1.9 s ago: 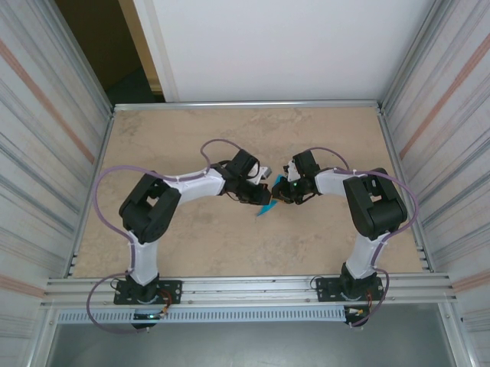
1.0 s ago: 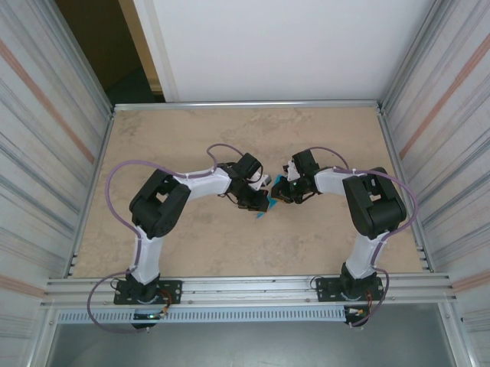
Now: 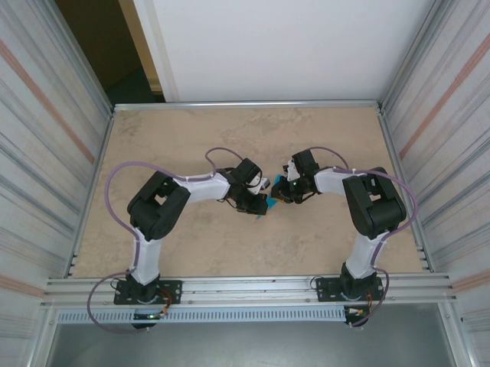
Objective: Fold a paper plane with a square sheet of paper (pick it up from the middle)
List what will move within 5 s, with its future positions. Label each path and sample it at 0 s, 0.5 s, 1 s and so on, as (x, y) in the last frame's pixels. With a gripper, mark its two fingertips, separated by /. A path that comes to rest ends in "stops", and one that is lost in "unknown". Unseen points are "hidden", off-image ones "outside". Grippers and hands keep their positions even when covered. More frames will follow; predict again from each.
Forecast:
robot's left gripper: (265, 214)/(265, 214) (258, 221)/(259, 221) (257, 208)/(260, 208) (264, 208)/(265, 208) (261, 210)/(262, 210) (261, 211)/(261, 211) (261, 210)/(262, 210) (271, 198)/(271, 198) (269, 199)/(269, 199) stops
robot's right gripper: (271, 196)/(273, 198) (270, 197)/(273, 198) (267, 198)/(269, 199) (266, 198)/(269, 199) (278, 187)/(281, 188) (275, 184)/(278, 185) (274, 187)/(277, 188) (274, 187)/(276, 188) (278, 178)/(280, 179) (276, 192)/(276, 192) (282, 186)/(282, 187)

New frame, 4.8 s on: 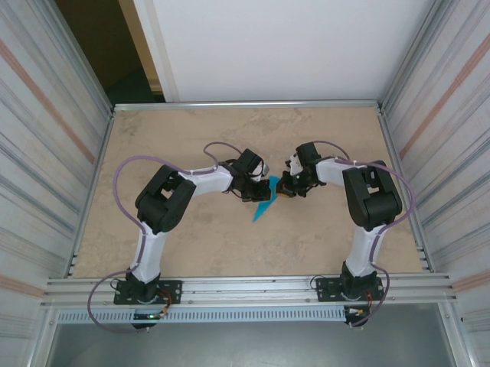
robot's left gripper: (268, 200)/(268, 200) (265, 198)/(265, 198) (264, 198)/(265, 198) (266, 198)/(266, 198) (269, 200)/(269, 200) (262, 205)/(263, 205) (243, 219)/(245, 219) (216, 178)/(227, 176) (182, 170)/(205, 165) stops
robot's right gripper: (276, 192)/(277, 193) (293, 173)/(294, 174) (273, 181)/(274, 181) (273, 187)/(273, 187) (273, 187)/(273, 187) (272, 188)/(273, 188) (273, 187)/(273, 187) (269, 168)/(280, 172) (256, 179)/(276, 186) (261, 185)/(276, 192) (265, 187)/(276, 192)

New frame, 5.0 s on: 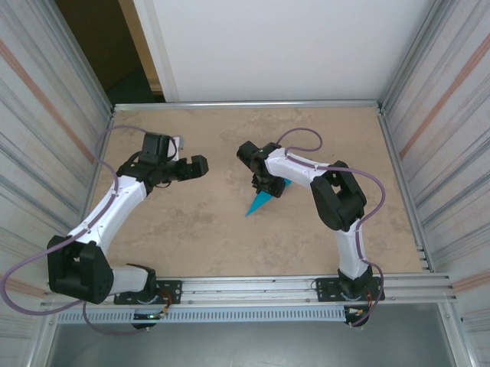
blue folded paper: (269, 190) (270, 190) (260, 186) (254, 186) (249, 187) (243, 187) stops
robot's left gripper: (181, 171)/(205, 167) (182, 171)/(205, 167) (178, 172)/(201, 165) (181, 180)/(199, 169) (203, 193)/(218, 184) (223, 192)/(232, 187) (231, 189)/(235, 186) stops
robot's right gripper: (265, 187)/(276, 192) (272, 188)/(274, 189) (261, 173)/(262, 173) (235, 171)/(236, 171) (247, 183)/(247, 183) (251, 183)/(251, 183) (251, 183)/(251, 183) (257, 181)/(257, 181) (263, 183)/(263, 183) (259, 178)/(265, 181) (249, 188)/(256, 191)

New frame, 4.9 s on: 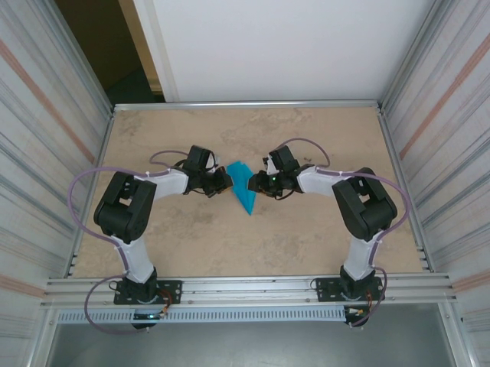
blue folded paper: (243, 183) (243, 183) (243, 183) (243, 184) (243, 185) (244, 185) (244, 185) (246, 184) (257, 169) (261, 164) (261, 164)
robot's left gripper: (233, 185)/(233, 185) (233, 186)/(233, 186) (233, 186)/(233, 186) (234, 186)/(234, 186) (234, 186)/(234, 186) (234, 187)/(234, 187) (234, 187)/(234, 187) (234, 187)/(235, 186) (205, 176)/(216, 167) (181, 179)/(202, 170) (179, 180)/(201, 171)
robot's right gripper: (249, 188)/(256, 190) (248, 187)/(257, 190) (246, 191)/(254, 193) (240, 191)/(249, 192) (236, 196)/(248, 195) (237, 197)/(249, 196) (244, 192)/(251, 192) (244, 195)/(248, 195) (256, 184)/(256, 184) (263, 172)/(266, 172) (261, 173)/(268, 174)

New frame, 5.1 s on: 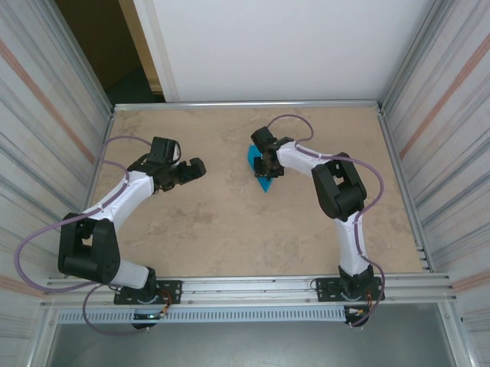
robot's left gripper: (179, 180)/(202, 171) (179, 180)/(202, 171) (181, 181)/(203, 172) (181, 181)/(204, 172) (181, 181)/(204, 172) (178, 174)/(201, 165) (144, 177)/(170, 167) (134, 178)/(161, 173) (145, 176)/(170, 175) (149, 173)/(174, 173) (150, 171)/(175, 172)
robot's right gripper: (260, 174)/(268, 174) (257, 172)/(267, 173) (257, 176)/(268, 176) (255, 177)/(269, 176) (257, 171)/(272, 170) (260, 155)/(278, 155) (328, 157)/(356, 165) (343, 179)/(369, 187) (329, 171)/(354, 175) stops

